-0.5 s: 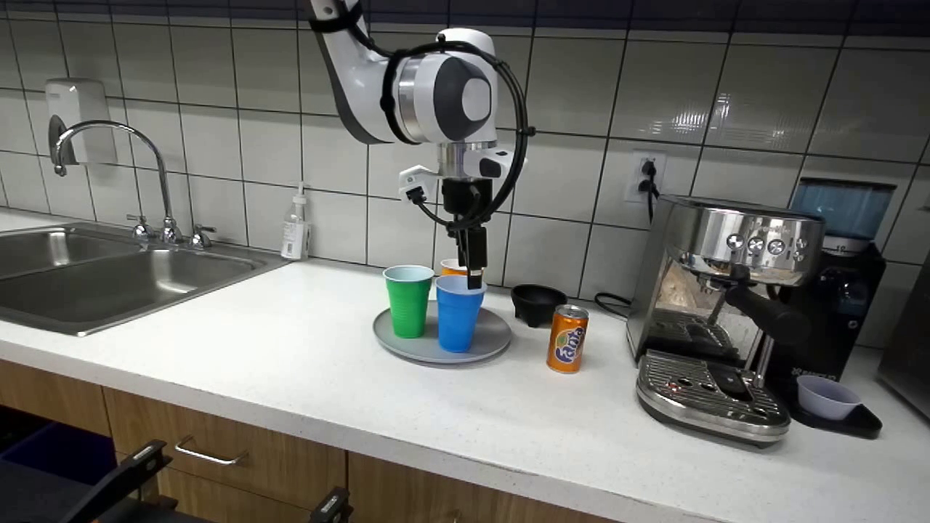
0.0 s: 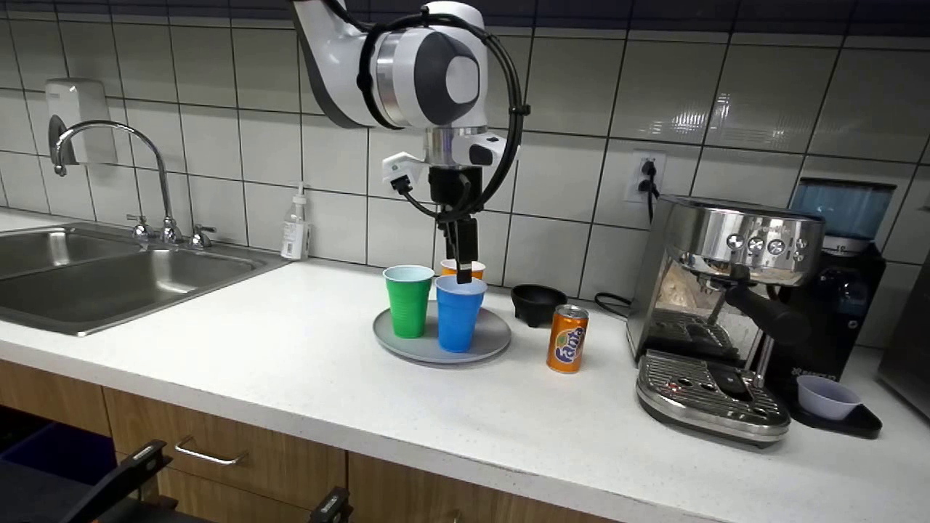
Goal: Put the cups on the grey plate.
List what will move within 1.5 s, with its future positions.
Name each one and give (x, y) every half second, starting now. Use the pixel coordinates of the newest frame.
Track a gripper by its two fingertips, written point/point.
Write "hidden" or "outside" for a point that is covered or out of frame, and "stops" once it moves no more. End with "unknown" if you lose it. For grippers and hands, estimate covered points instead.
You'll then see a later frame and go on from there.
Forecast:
gripper: (466, 283)/(452, 261) (444, 275)/(425, 252) (433, 271)/(410, 248) (433, 273)/(410, 249)

